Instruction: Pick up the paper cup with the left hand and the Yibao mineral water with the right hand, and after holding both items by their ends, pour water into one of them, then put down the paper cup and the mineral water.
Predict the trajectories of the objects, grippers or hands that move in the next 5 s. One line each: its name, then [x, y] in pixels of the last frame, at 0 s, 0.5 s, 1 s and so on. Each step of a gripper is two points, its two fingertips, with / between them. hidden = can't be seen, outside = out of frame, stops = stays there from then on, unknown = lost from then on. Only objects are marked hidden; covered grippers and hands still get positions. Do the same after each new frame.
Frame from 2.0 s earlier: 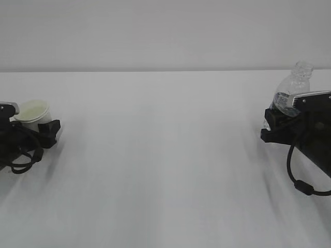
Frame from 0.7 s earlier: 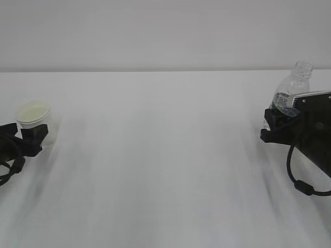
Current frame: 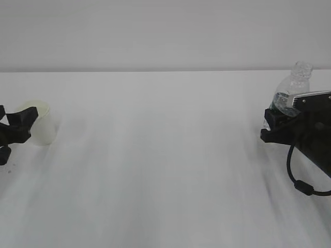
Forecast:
clear water bottle with green label: [289, 102] [290, 101] [296, 97] [299, 93] [297, 93] [294, 104] [290, 110] [286, 111] stops
robot's left gripper: [5, 110]/[32, 110] [3, 98]/[29, 99] outside/[26, 77] outside/[25, 75] outside/[25, 75] [0, 75]/[26, 75] [1, 75]/[27, 75] [1, 75]/[27, 75] [1, 72]/[26, 73] stops
robot's right gripper: [268, 115]/[284, 112] [268, 115]/[284, 112] [276, 114]/[293, 112] [277, 102]/[293, 101] [283, 107]/[299, 106] [275, 117]/[291, 116] [273, 123]/[288, 121] [266, 122]/[284, 119] [263, 122]/[285, 118] [262, 126]/[287, 122] [265, 125]/[292, 121]

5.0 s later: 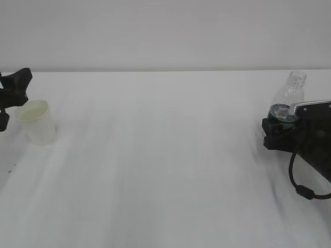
robot's left gripper: [1, 72]/[26, 73] outside/[24, 69] outside/[23, 66] outside/[21, 61] outside/[14, 54] outside/[1, 38] outside outside outside outside outside
robot's right gripper: [265, 125]/[292, 121] [268, 128]/[295, 124] [275, 123]/[303, 119] [278, 128]/[306, 124] [283, 114]/[312, 110] [294, 98]/[326, 93] [306, 85]/outside [321, 78]/outside outside outside outside

